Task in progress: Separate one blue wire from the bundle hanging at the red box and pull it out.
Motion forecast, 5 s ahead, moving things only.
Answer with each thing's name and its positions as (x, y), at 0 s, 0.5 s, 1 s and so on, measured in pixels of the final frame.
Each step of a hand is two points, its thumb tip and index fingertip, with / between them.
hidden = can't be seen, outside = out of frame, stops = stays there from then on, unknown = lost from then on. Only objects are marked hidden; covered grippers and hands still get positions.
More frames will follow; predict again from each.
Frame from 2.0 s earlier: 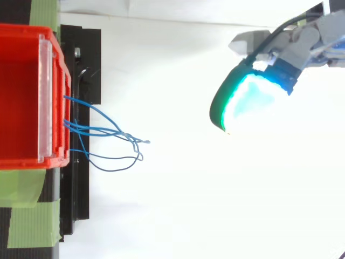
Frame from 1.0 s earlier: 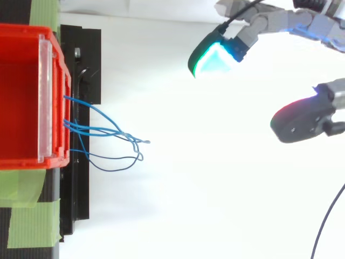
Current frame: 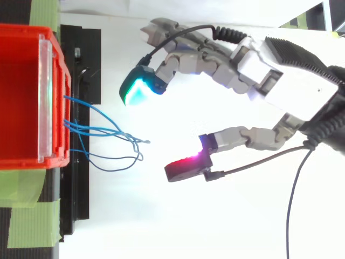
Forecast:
robot hand: (164, 163)/(130, 105) (148, 167)/(115, 110) (143, 157)/(115, 96) (139, 155)/(111, 100) (134, 153)/(106, 104) (134, 157)/(100, 118) (134, 163)/(96, 129) (129, 165)/(94, 134) (123, 167)/(93, 140) (121, 166)/(92, 141) (120, 162)/(92, 142)

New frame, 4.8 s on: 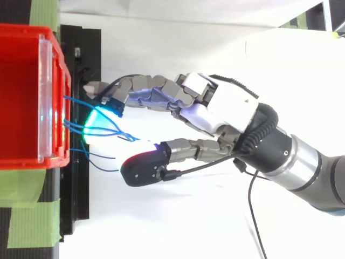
blue wire: (115, 125) (115, 126) (115, 126) (116, 124) (119, 119) (121, 115) (127, 111) (135, 108) (142, 106) (145, 106) (148, 107)
blue wire: (107, 144) (107, 144) (108, 145) (110, 144) (114, 142) (114, 138) (121, 135) (131, 133) (140, 131) (143, 131) (147, 131)
blue wire with knotted end: (104, 144) (104, 144) (104, 144) (106, 143) (108, 140) (109, 138) (115, 133) (125, 131) (134, 129) (137, 129) (141, 129)
robot hand: (120, 162)/(92, 141) (121, 162)/(92, 143) (121, 161)/(93, 146) (123, 155)/(96, 146) (125, 146)/(100, 143) (127, 140)/(103, 138) (131, 132)/(108, 133) (138, 128)/(115, 131) (144, 125)/(120, 130) (146, 125)/(123, 131) (148, 125)/(127, 132)

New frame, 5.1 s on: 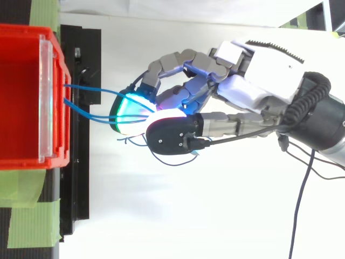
blue wire: (148, 107) (161, 87) (170, 70) (173, 62) (172, 62) (172, 62) (172, 64) (171, 65) (170, 68) stops
blue wire: (147, 131) (160, 117) (171, 104) (173, 95) (172, 94) (171, 93) (171, 93) (171, 94) (169, 97) stops
blue wire with knotted end: (142, 129) (154, 117) (165, 104) (168, 97) (167, 96) (167, 97) (167, 98) (167, 100) stops
robot hand: (148, 125)/(127, 132) (168, 105)/(146, 110) (181, 88)/(160, 88) (180, 82)/(161, 75) (178, 82)/(159, 74) (179, 84)/(160, 74) (179, 82)/(161, 74) (180, 80)/(162, 75) (182, 86)/(163, 80) (184, 90)/(164, 84) (184, 94)/(164, 84)

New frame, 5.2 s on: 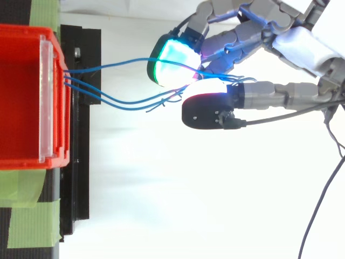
blue wire: (167, 96) (167, 98) (167, 98) (167, 98) (166, 99) (166, 99) (166, 100) (165, 100) (165, 101) (165, 103) (120, 128)
blue wire with knotted end: (165, 100) (165, 102) (165, 102) (165, 102) (165, 102) (164, 102) (163, 103) (163, 103) (160, 108) (153, 116) (115, 130)
robot hand: (183, 98)/(164, 84) (189, 113)/(164, 84) (185, 94)/(164, 84) (184, 92)/(164, 84) (184, 92)/(164, 84) (185, 94)/(163, 84) (188, 91)/(163, 86) (187, 86)/(163, 86) stops

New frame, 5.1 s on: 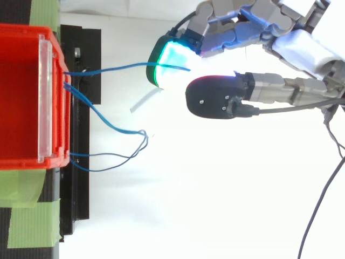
blue wire: (168, 72) (169, 82) (167, 95) (166, 104) (166, 109) (164, 111) stops
blue wire: (108, 134) (122, 125) (115, 125) (118, 124) (117, 126) (117, 123) (116, 126) (117, 124) (118, 121) (115, 126) (115, 126)
blue wire with knotted end: (106, 133) (114, 124) (109, 123) (111, 124) (110, 127) (110, 123) (110, 127) (111, 124) (111, 121) (109, 127) (109, 127)
robot hand: (187, 85)/(164, 86) (188, 94)/(168, 92) (196, 113)/(181, 109) (211, 128)/(198, 125) (218, 139)/(205, 137) (218, 146)/(203, 143) stops

